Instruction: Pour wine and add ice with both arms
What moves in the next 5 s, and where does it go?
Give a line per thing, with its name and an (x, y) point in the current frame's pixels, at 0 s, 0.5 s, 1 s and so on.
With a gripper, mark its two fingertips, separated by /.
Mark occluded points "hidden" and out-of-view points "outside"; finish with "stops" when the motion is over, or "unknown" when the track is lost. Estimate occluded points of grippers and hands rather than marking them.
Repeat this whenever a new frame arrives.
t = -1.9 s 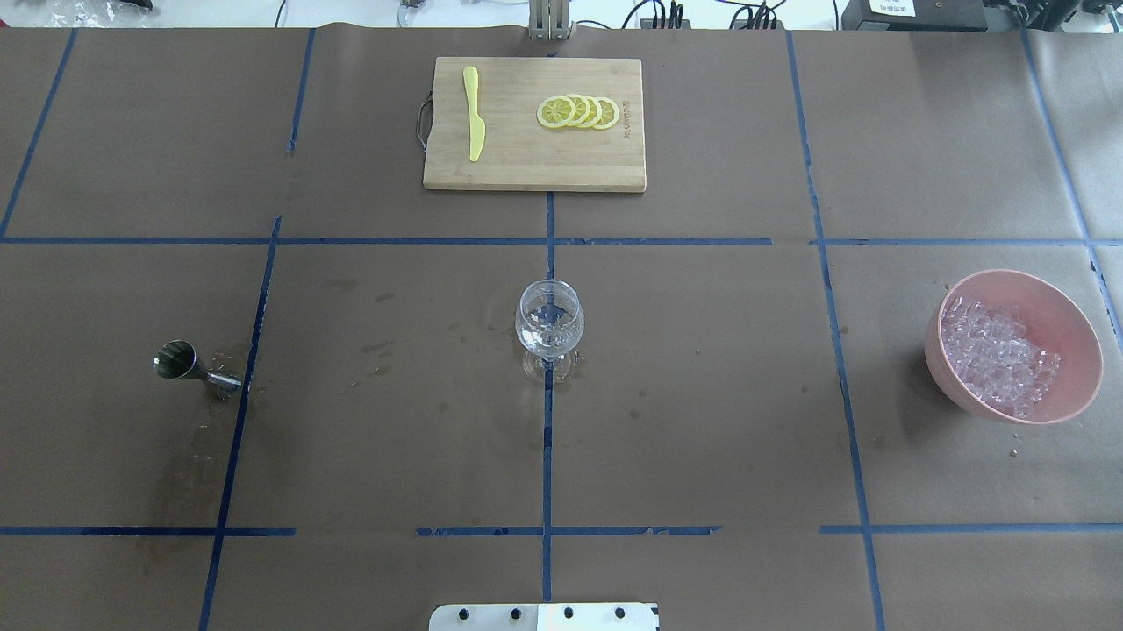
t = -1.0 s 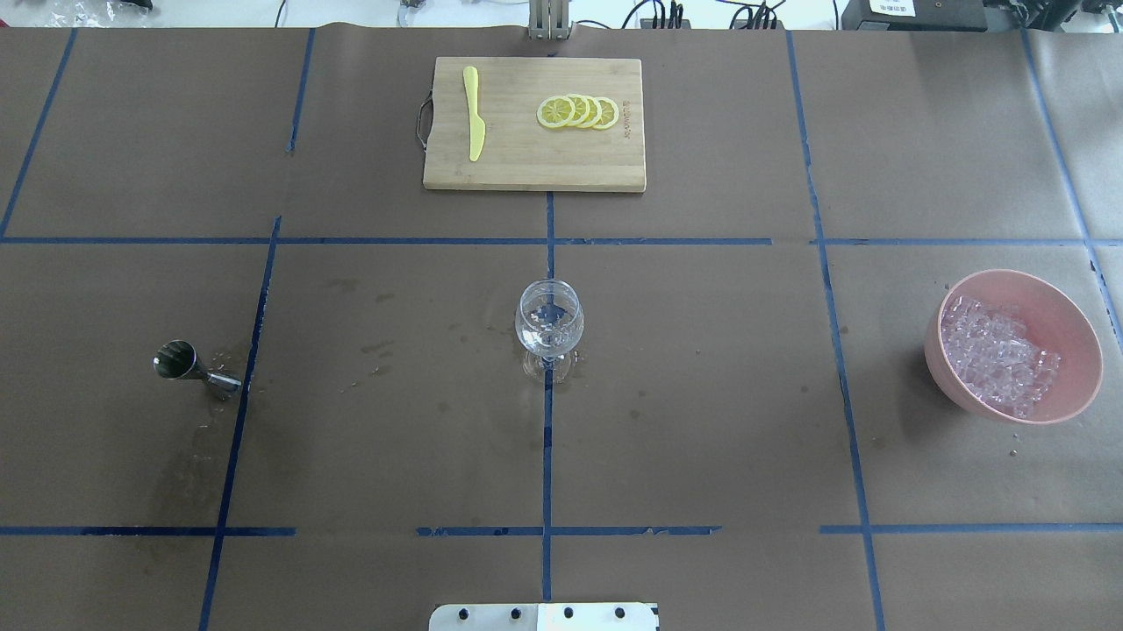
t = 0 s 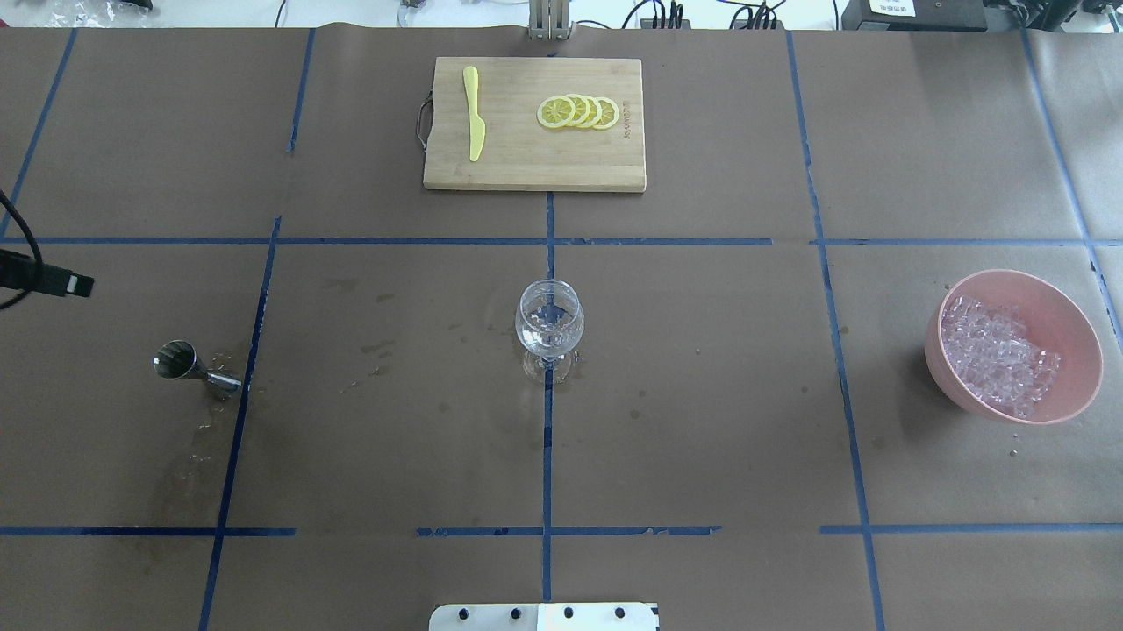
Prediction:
steel jigger: (197, 368) (197, 368) (197, 368) (197, 368) (197, 368) (197, 368) (197, 368) (197, 368) (196, 368) (194, 359) (218, 337)
robot's left gripper: (24, 270)/(85, 288) (123, 354)/(185, 369) (122, 395)/(191, 405) (135, 419)/(206, 426) (156, 402)/(225, 406) (173, 392)/(240, 395) (168, 380)/(232, 382) (184, 362)/(242, 362) (197, 355)/(233, 354) (203, 346)/(218, 346) (252, 304)/(269, 305)

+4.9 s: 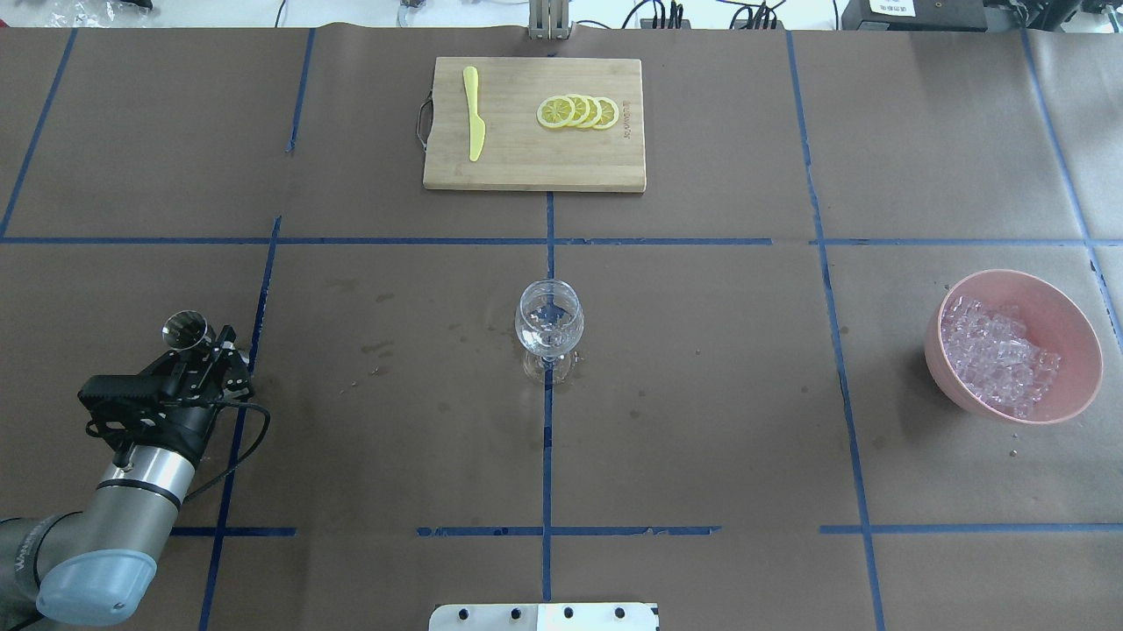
steel jigger: (205, 342) (308, 304) (392, 280) (437, 279) (463, 282) (486, 284) (497, 286) (498, 286) (497, 285) (491, 283) (485, 276)
robot's left gripper: (241, 310)/(257, 310) (339, 282)/(356, 284) (406, 265)/(424, 269) (438, 268)/(457, 273) (459, 269)/(476, 276) (469, 268)/(484, 277) (482, 266)/(496, 277) (486, 263)/(498, 275) (488, 258)/(498, 270) (487, 251)/(494, 264) (481, 245)/(487, 257)

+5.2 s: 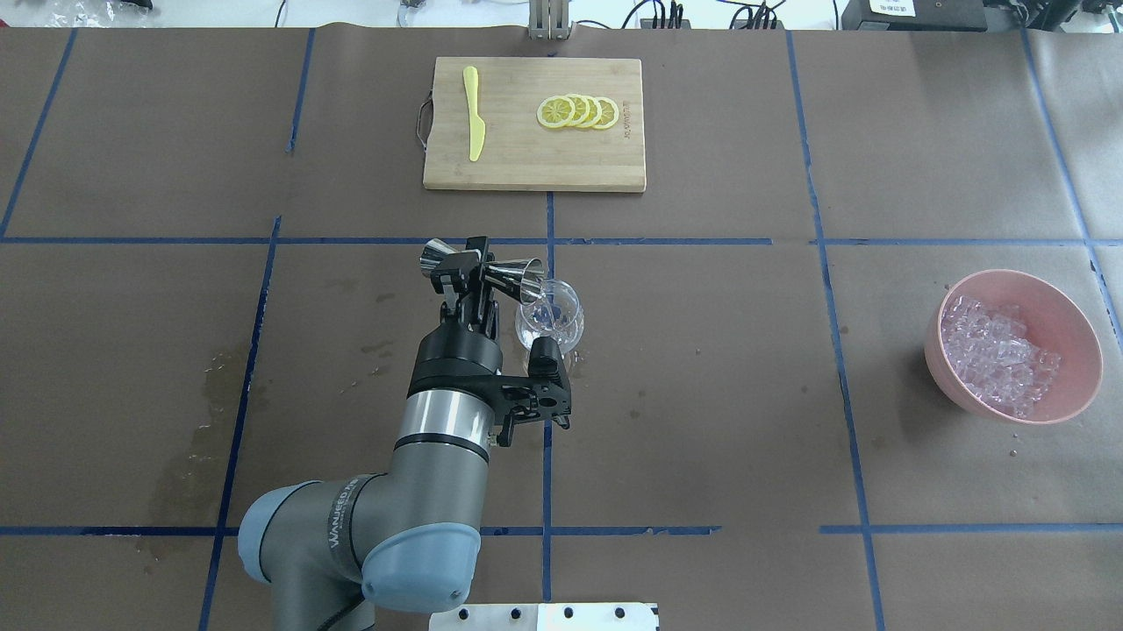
steel jigger: (483, 272) (478, 268) (473, 264) (444, 256) (415, 248) (341, 265) (239, 296) (152, 324) (152, 332) (153, 340) (160, 349)
robot's left gripper: (478, 240)/(484, 253) (473, 235)/(476, 247) (473, 233)/(475, 245) (458, 219)/(467, 231) (409, 217)/(427, 225) (375, 251)/(392, 255) (257, 287)/(274, 290) (167, 311)/(183, 313) (158, 319)/(172, 321) (173, 329)/(187, 330) (179, 335)/(193, 337)

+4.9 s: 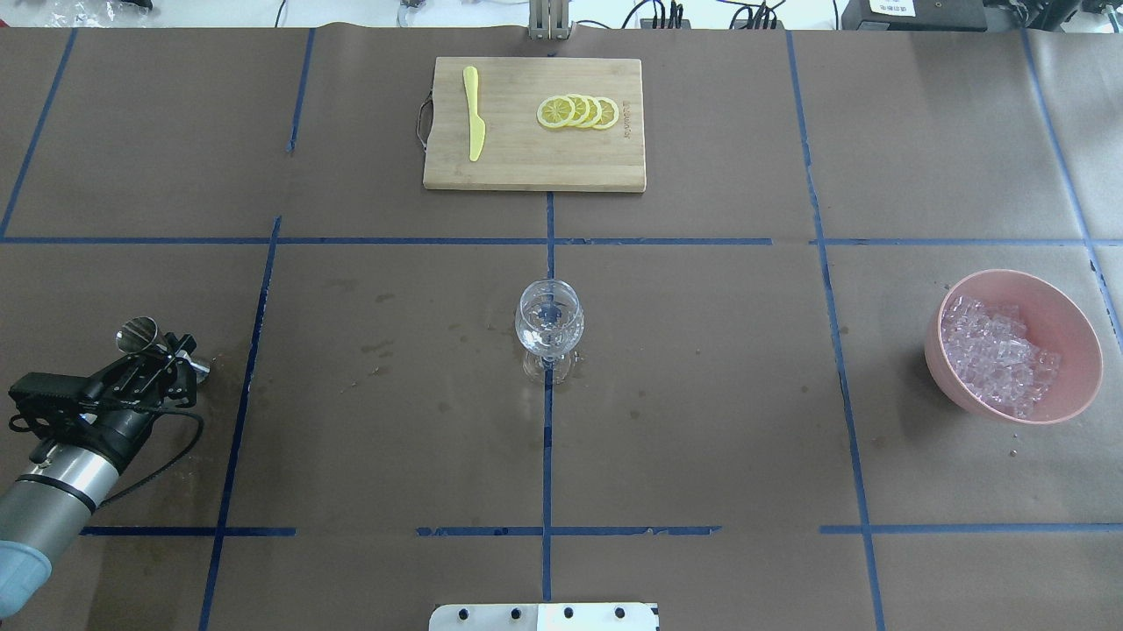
robot's left gripper: (178, 335)/(192, 336) (181, 340)/(195, 341) (182, 342)/(196, 344) (175, 344)/(203, 347) (162, 347)/(212, 354) (158, 371)/(209, 381) (141, 399)/(193, 412) (96, 417)/(154, 435) (22, 339)/(88, 362) outside/(42, 248) outside

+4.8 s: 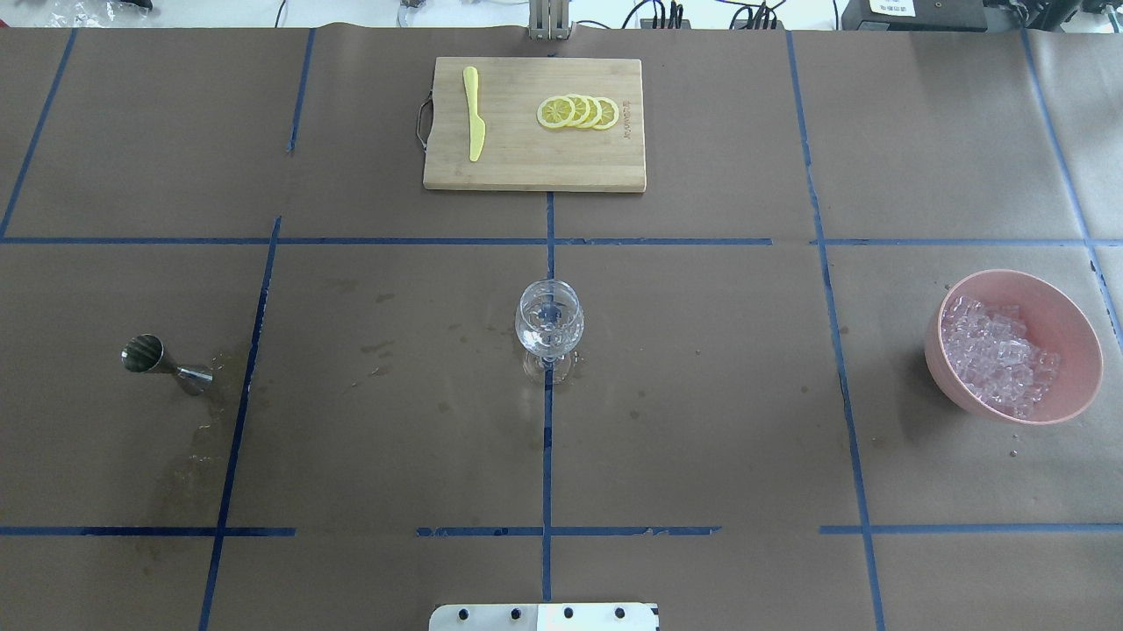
robot's right gripper: outside outside outside outside outside outside (1106, 275)/outside (995, 311)/(1065, 319) (981, 330)/(1049, 340) (981, 341)/(1045, 350) (989, 350)/(1031, 356)

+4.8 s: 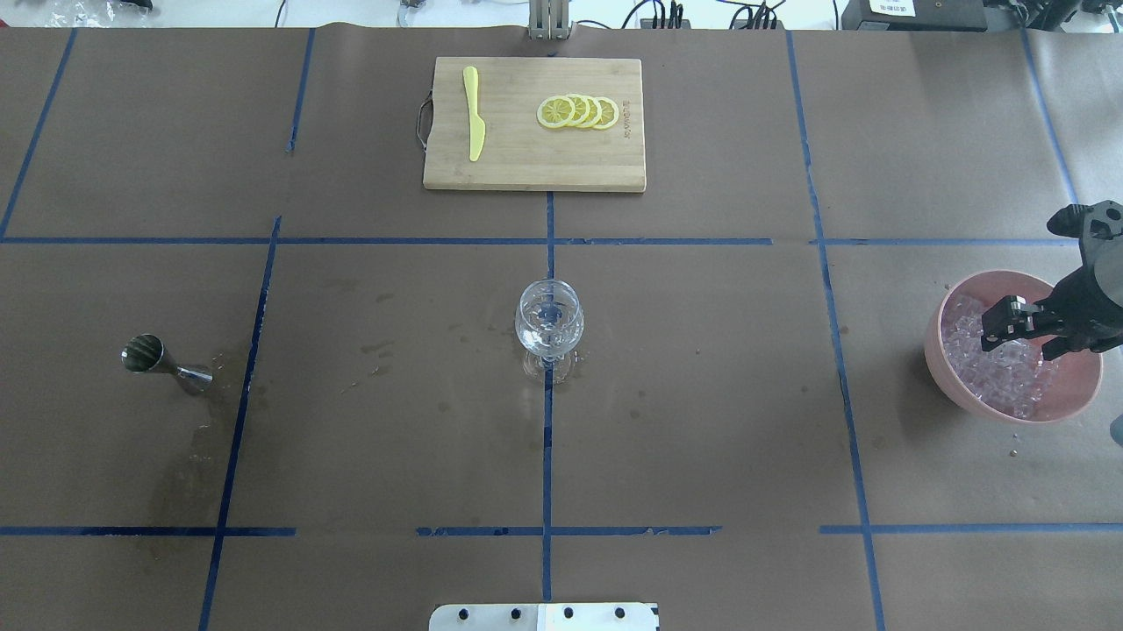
clear ice cube: (1005, 356) (1007, 350) (973, 327) (875, 271) (623, 281) (561, 289) (551, 298) (549, 321) stops
robot's right gripper: (983, 346)/(1041, 354) (999, 353)/(1017, 355) (986, 317)/(1005, 320) (829, 265)/(847, 272) (596, 279)/(615, 290) (542, 281)/(561, 292) (536, 290)/(555, 302) (530, 270)/(592, 307) (694, 228)/(761, 260) (957, 182)/(1026, 201) outside

